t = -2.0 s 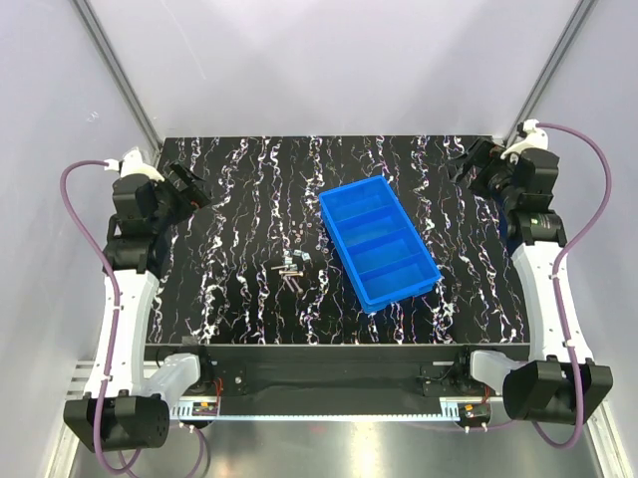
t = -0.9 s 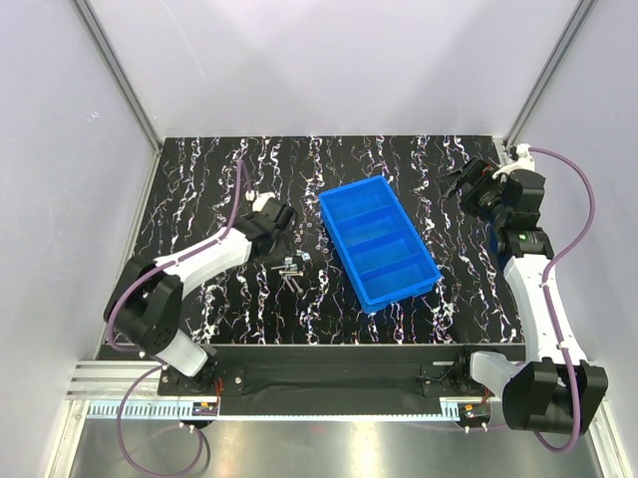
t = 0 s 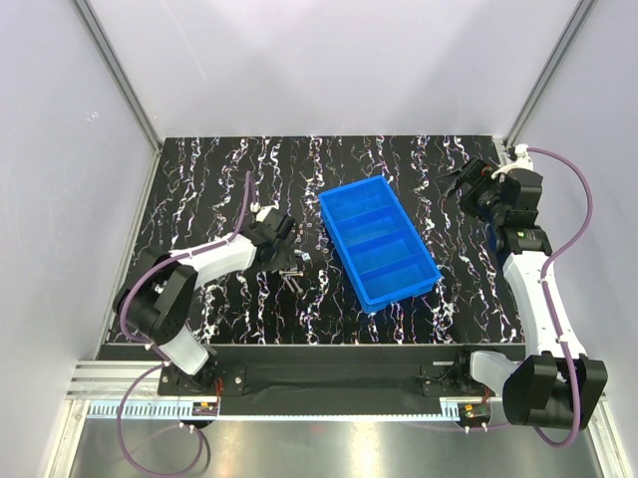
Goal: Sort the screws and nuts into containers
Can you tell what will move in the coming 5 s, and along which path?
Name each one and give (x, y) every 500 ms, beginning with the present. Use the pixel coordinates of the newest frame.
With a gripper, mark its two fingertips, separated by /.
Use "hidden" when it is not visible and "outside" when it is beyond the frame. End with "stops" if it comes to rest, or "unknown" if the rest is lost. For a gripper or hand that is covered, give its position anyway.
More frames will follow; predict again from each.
left gripper: (280, 269)/(289, 266) (278, 265)/(285, 263) (274, 259)/(280, 258) (317, 216)/(322, 215) (343, 203)/(352, 203) (313, 217)/(327, 217) (279, 273)/(294, 269) (284, 289)/(296, 286) (300, 261)/(307, 259) (319, 220)/(325, 218) (337, 196)/(342, 196)

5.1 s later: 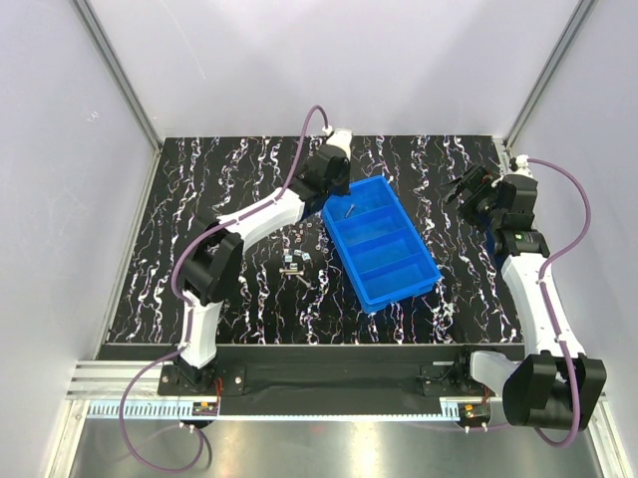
silver screw: (303, 281) (303, 281) (303, 281) hidden hidden hidden hidden hidden (348, 210) hidden (354, 211)
left gripper: (341, 194)/(346, 194) (342, 201)/(356, 202) (288, 255)/(304, 253) (291, 276)/(304, 274) (296, 283)/(306, 280) (302, 288)/(308, 284) (320, 253)/(325, 251) (338, 218)/(343, 218) (328, 210)/(343, 212) (301, 245)/(317, 246) (299, 282)/(315, 285)
right gripper: (438, 187)/(446, 202) (438, 187)/(446, 202) (440, 190)/(447, 205) (440, 192)/(446, 208) (441, 194)/(446, 210) (442, 196)/(446, 211) (441, 197)/(446, 212) (440, 198)/(446, 213) (439, 199)/(445, 214) (437, 201)/(443, 215) (435, 203)/(442, 217)

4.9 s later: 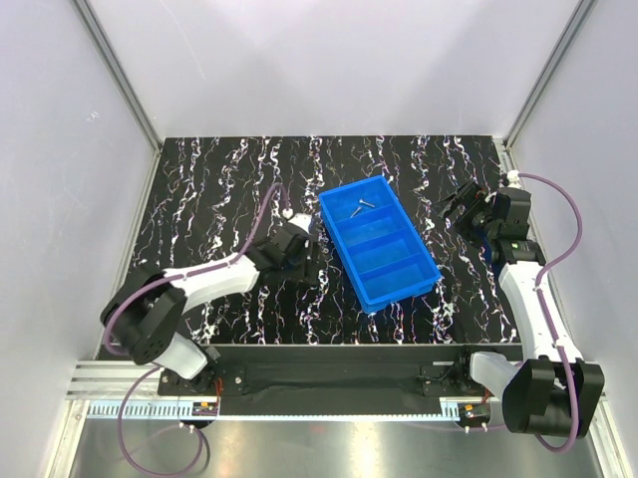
left gripper: (298, 282)/(315, 285) (301, 283)/(316, 285) (300, 281)/(306, 282) (294, 267)/(300, 267) (310, 243)/(319, 244) (332, 216)/(345, 218) (286, 215)/(300, 213) (290, 257)/(304, 244) (295, 266)/(310, 251) (296, 267)/(311, 252) (293, 270)/(304, 259)

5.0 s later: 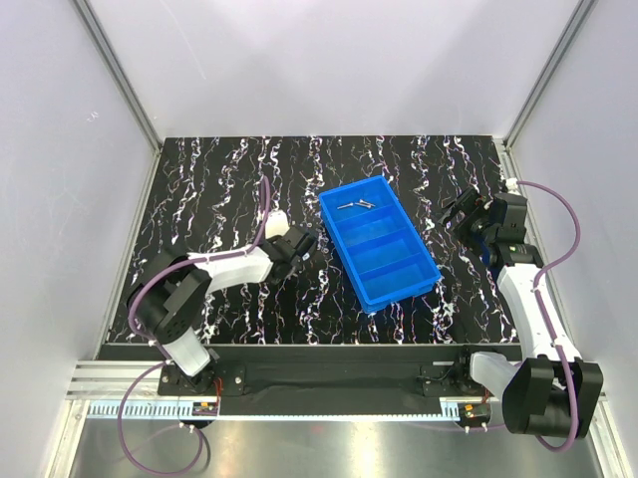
left gripper: (293, 270)/(304, 259) (294, 267)/(307, 253) (294, 272)/(300, 268) (303, 231)/(309, 227) (343, 204)/(349, 201) (293, 198)/(306, 193) (277, 240)/(288, 235) (285, 251)/(300, 246) (286, 256)/(295, 253) (287, 256)/(293, 253) (303, 241)/(309, 238)

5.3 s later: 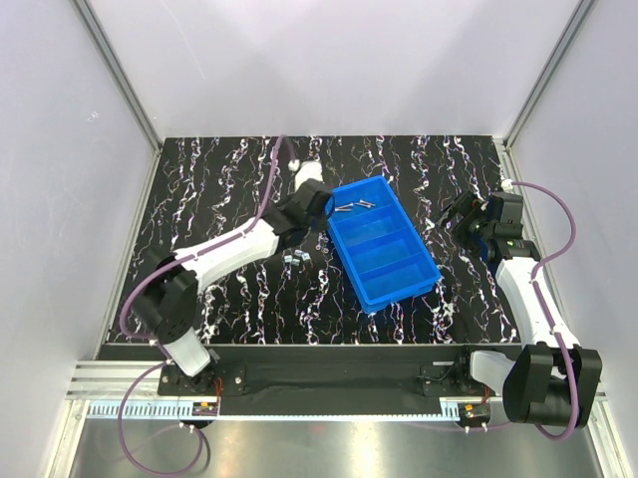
rectangular silver nut: (288, 259) (288, 259) (288, 259) hidden hidden hidden hidden hidden hidden (377, 219) (377, 219)
left gripper: (315, 230)/(320, 228) (352, 228)/(359, 228) (354, 230)/(365, 230) (312, 249)/(326, 245) (287, 263)/(302, 255) (289, 263)/(302, 256) (289, 264)/(297, 259) (321, 239)/(328, 237) (355, 225)/(362, 224) (348, 232)/(360, 231) (316, 254)/(333, 247)

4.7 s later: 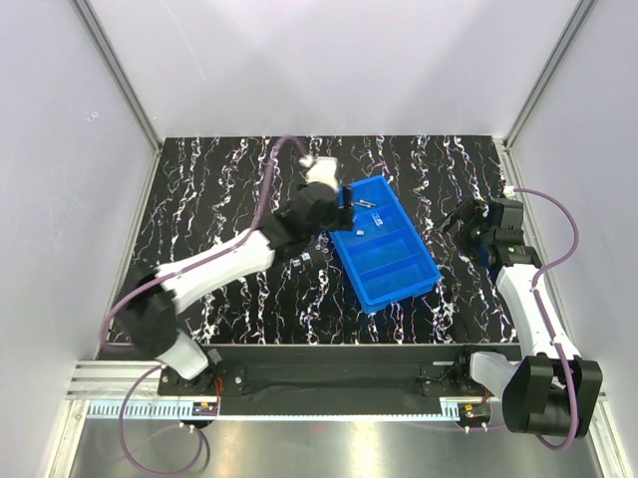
square silver nut: (296, 263) hidden hidden hidden hidden hidden (355, 239) stops
left gripper: (335, 230)/(351, 229) (299, 274)/(318, 263) (299, 274)/(314, 264) (300, 273)/(308, 267) (306, 255)/(313, 250) (354, 230)/(361, 229) (360, 231)/(374, 231) (294, 240)/(311, 237) (293, 255)/(309, 254) (296, 259)/(310, 256) (297, 261)/(306, 260)

